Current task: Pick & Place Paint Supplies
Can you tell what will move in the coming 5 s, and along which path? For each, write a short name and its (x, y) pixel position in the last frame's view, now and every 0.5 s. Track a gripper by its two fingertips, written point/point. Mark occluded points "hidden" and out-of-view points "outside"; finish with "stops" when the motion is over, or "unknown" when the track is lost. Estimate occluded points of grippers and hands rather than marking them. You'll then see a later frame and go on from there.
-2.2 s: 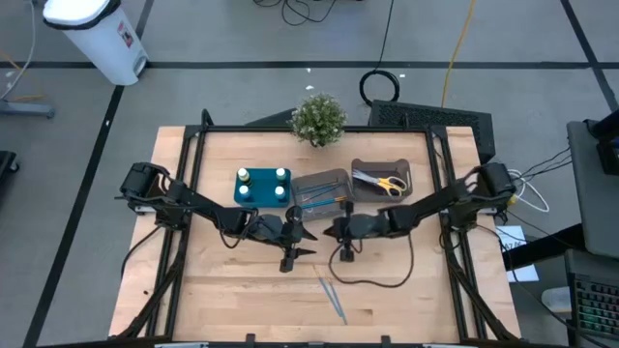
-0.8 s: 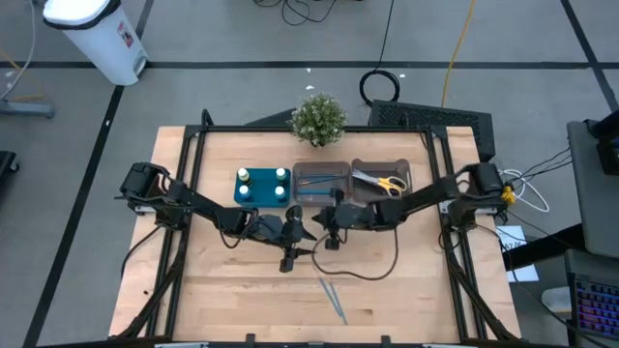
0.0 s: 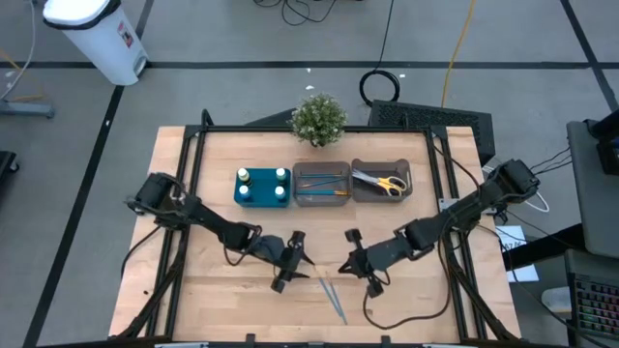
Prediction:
light blue paintbrush: (328, 292) (328, 292) (328, 292) (331, 288) (330, 270) (329, 259) (328, 249) (328, 245) (328, 240) (327, 217) (327, 187)
light blue paintbrush: (337, 299) (337, 299) (337, 299) (341, 297) (353, 293) (367, 284) (378, 275) (384, 273) stops
robot's left gripper: (315, 265)/(310, 277) (315, 260)/(312, 272) (314, 263)/(310, 274) (306, 269)/(306, 269) (306, 258)/(306, 258) (305, 244)/(305, 244) (306, 239)/(306, 239) (306, 237)/(306, 237) (313, 236)/(314, 239) (305, 233)/(306, 248) (305, 233)/(306, 249)
robot's right gripper: (338, 272)/(338, 272) (338, 272)/(338, 271) (338, 272)/(338, 271) (338, 272)/(338, 271) (338, 271)/(338, 271) (334, 258)/(334, 254) (328, 255)/(328, 240) (328, 248)/(329, 242) (329, 246)/(329, 246) (321, 229)/(322, 229) (324, 185)/(324, 184)

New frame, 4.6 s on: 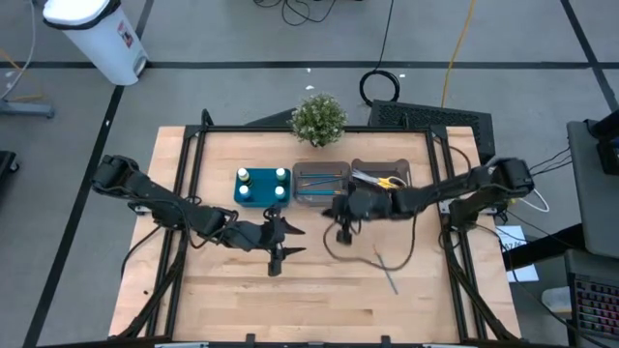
light blue paintbrush: (327, 213) (327, 181) (325, 181) stops
robot's right gripper: (321, 217)/(321, 217) (324, 182)/(325, 182) (329, 182)/(329, 181) (325, 184)/(327, 178) (340, 265)/(332, 251) (354, 270)/(353, 255) (372, 248)/(377, 239) (371, 249)/(374, 241) (372, 246)/(374, 242) (372, 244)/(372, 244) (359, 249)/(359, 249)

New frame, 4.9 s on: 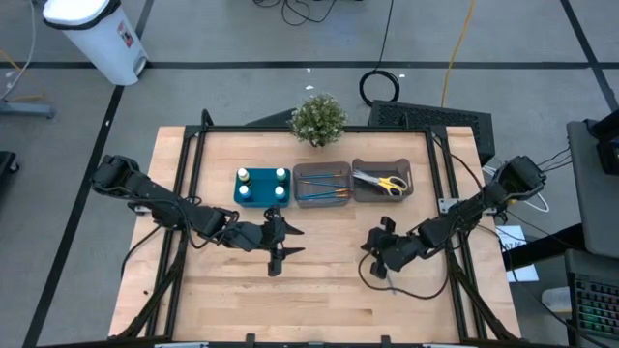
light blue paintbrush: (385, 271) (386, 271) (386, 271) (385, 271) (386, 268) (390, 263) (377, 258) (351, 239) (333, 195) (322, 189) (319, 192)
robot's right gripper: (361, 247)/(361, 247) (365, 254)/(367, 246) (374, 251)/(377, 245) (373, 248)/(376, 243) (372, 248)/(375, 243) (373, 242)/(374, 242) (354, 246)/(354, 246) (324, 242)/(324, 242) (320, 187)/(320, 187) (324, 168)/(324, 168) (322, 174)/(323, 170)

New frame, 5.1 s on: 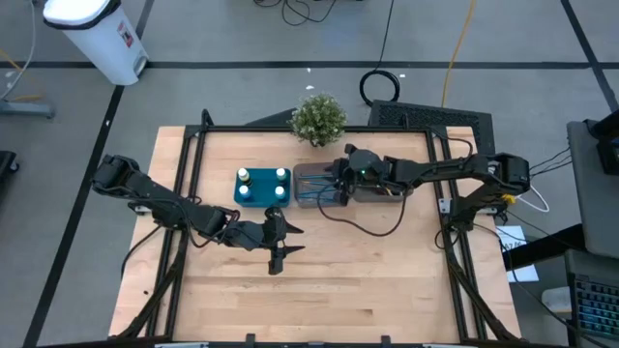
robot's left gripper: (304, 232)/(305, 247) (299, 228)/(299, 243) (254, 203)/(252, 220) (248, 199)/(248, 214) (241, 201)/(239, 215) stops
robot's right gripper: (322, 175)/(323, 170) (325, 179)/(328, 168) (376, 173)/(379, 160) (398, 177)/(401, 166) (395, 182)/(399, 171) (390, 189)/(392, 179) stops

